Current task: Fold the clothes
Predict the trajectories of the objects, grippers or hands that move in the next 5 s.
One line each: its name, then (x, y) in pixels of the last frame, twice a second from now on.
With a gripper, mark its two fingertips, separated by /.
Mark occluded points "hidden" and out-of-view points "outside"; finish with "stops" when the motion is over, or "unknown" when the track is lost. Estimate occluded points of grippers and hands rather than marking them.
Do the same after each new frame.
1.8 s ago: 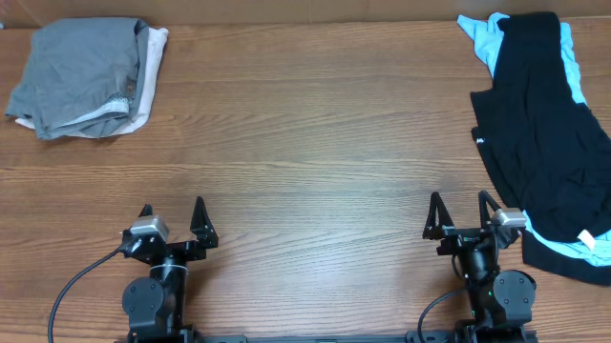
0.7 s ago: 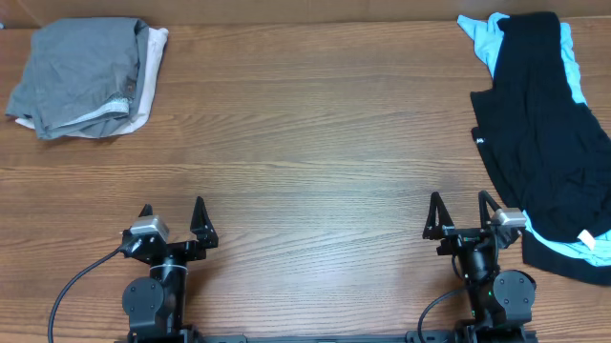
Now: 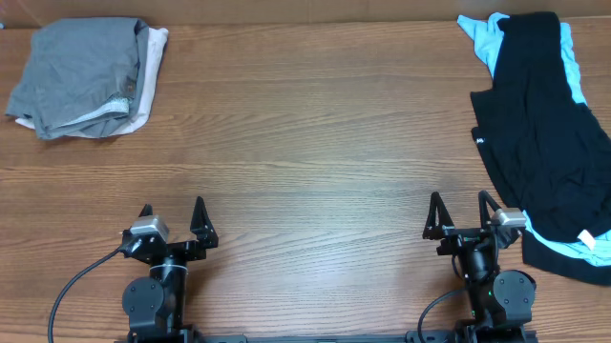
robot's left gripper: (150, 207)/(197, 198) (150, 207)/(197, 198) (150, 207)/(197, 198) (150, 207)/(197, 198) (150, 207)/(197, 198) (150, 207)/(197, 198) (146, 209)/(193, 198) (155, 201)/(205, 198) (149, 178)/(202, 176) (148, 129)/(201, 129) (164, 114)/(210, 114)
robot's right gripper: (435, 194)/(481, 193) (435, 194)/(481, 193) (435, 194)/(481, 193) (435, 194)/(481, 193) (435, 194)/(481, 193) (435, 194)/(481, 193) (435, 194)/(481, 193) (437, 192)/(483, 190) (451, 176)/(503, 174) (445, 118)/(498, 123) (454, 107)/(501, 120)

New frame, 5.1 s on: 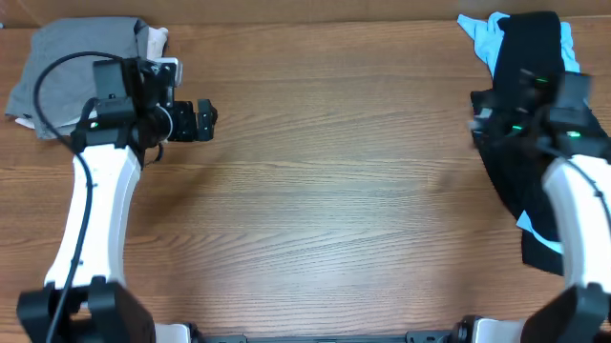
black t-shirt: (546, 137) (546, 137) (546, 137) (544, 132) (479, 115) (400, 135) (352, 159) (343, 164) (342, 165) (335, 158) (327, 151)
robot's left gripper: (170, 115)/(215, 114) (181, 112)/(224, 112) (182, 109)/(225, 110) (191, 106)/(215, 107) (180, 74)/(203, 74) (132, 82)/(158, 78) (130, 85)/(160, 80) (192, 84)/(224, 85) (245, 106)/(273, 111) (254, 123)/(269, 126) (244, 110)/(245, 110)
robot's right gripper: (482, 115)/(525, 135) (544, 163)/(575, 193) (537, 184)/(559, 201) (544, 187)/(544, 187) (438, 119)/(438, 119) (283, 161)/(284, 161) (258, 193)/(264, 190) (327, 141)/(364, 134) (370, 128)/(412, 128) (375, 126)/(417, 127) (373, 135)/(414, 135)

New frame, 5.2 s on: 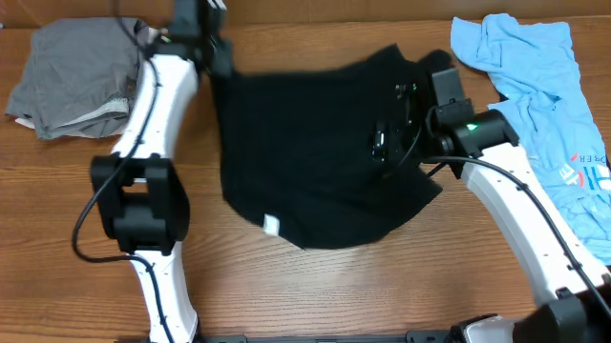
black t-shirt: (325, 148) (280, 130) (280, 130) (280, 130) (280, 130) (276, 146) (272, 156) (267, 156) (267, 156) (270, 158) (282, 168)
robot's left gripper: (212, 53)/(212, 54) (159, 22)/(206, 22) (251, 87)/(291, 95) (332, 165)/(351, 195) (312, 213)/(329, 235) (295, 244)/(295, 244) (265, 273)/(288, 277) (237, 232)/(281, 243) (235, 156)/(284, 167) (238, 138)/(286, 147) (226, 130)/(275, 136)
robot's right gripper: (372, 143)/(411, 144) (369, 151)/(407, 151) (405, 130)/(443, 137) (436, 126)/(473, 137) (433, 127)/(470, 138) (430, 128)/(466, 139) (432, 114)/(466, 124) (419, 116)/(448, 125) (404, 128)/(429, 135) (424, 140)/(425, 140) (457, 202)/(457, 202)

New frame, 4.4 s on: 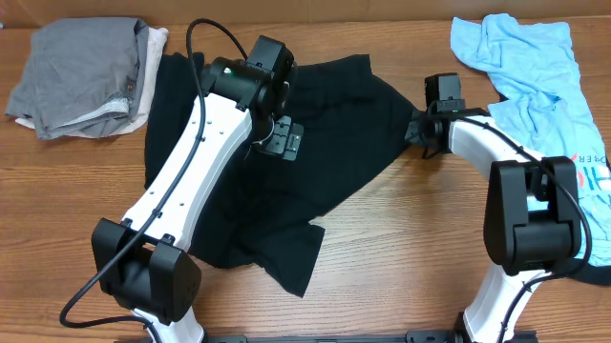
black t-shirt: (267, 156) (280, 166) (293, 175) (303, 183) (303, 183) (303, 183) (303, 183) (306, 179) (318, 171) stops
robot's left gripper: (239, 141)/(288, 151) (228, 132)/(277, 138) (216, 128)/(264, 132) (214, 128)/(261, 135) (214, 119)/(260, 129) (212, 114)/(258, 124) (212, 113)/(258, 123) (214, 108)/(259, 118) (215, 106)/(260, 116) (218, 104)/(264, 113) (219, 98)/(264, 106)
robot's right gripper: (421, 135)/(424, 136) (453, 190)/(453, 191) (458, 223)/(458, 223) (468, 235)/(468, 235) (453, 182)/(490, 215) (412, 157)/(436, 170) (412, 163)/(424, 170) (420, 127)/(420, 127) (431, 81)/(431, 81) (454, 88)/(479, 108) (436, 108)/(467, 130)

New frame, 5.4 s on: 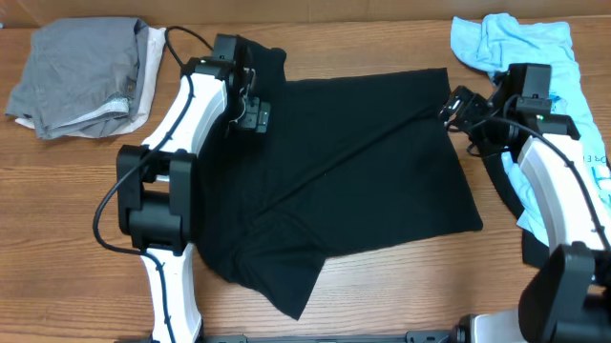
black t-shirt: (319, 170) (316, 166) (299, 153) (294, 152) stops
robot's left gripper: (223, 125)/(262, 127) (225, 131)/(265, 131) (195, 96)/(234, 96) (191, 71)/(236, 78) (220, 69)/(270, 74) (210, 150)/(267, 152) (210, 241)/(258, 231) (223, 284)/(264, 276) (241, 294)/(277, 294) (248, 298)/(270, 293) (233, 244)/(233, 244)
robot's right gripper: (437, 109)/(473, 132) (416, 134)/(455, 154) (418, 136)/(457, 156) (427, 118)/(470, 140) (455, 135)/(503, 161) (477, 185)/(525, 221) (445, 195)/(486, 227) (438, 194)/(478, 225) (438, 193)/(478, 224) (437, 190)/(478, 220) (437, 192)/(475, 219)

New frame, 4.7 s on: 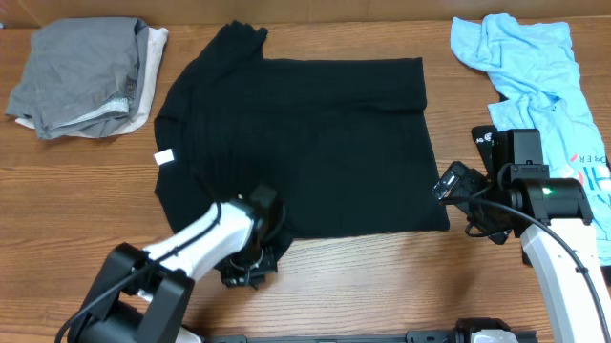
black t-shirt: (292, 150) (293, 147) (293, 144) (293, 143) (309, 146) (311, 142) (309, 136) (306, 131) stops
robot's left gripper: (253, 286)/(254, 286) (224, 219)/(224, 219) (218, 205)/(218, 205) (218, 197)/(219, 197) (189, 206)/(189, 206) (186, 196)/(187, 196) (183, 140)/(183, 140) (200, 135)/(200, 135) (191, 128)/(204, 123) (176, 112)/(223, 103) (186, 128)/(236, 123)
robot's right gripper: (437, 189)/(478, 219) (432, 201)/(469, 226) (422, 210)/(451, 234) (433, 227)/(434, 227) (457, 247)/(457, 247) (458, 225)/(458, 225) (454, 174)/(454, 175) (442, 150)/(442, 150) (431, 138)/(436, 143) (424, 118)/(457, 143) (406, 126)/(444, 148)

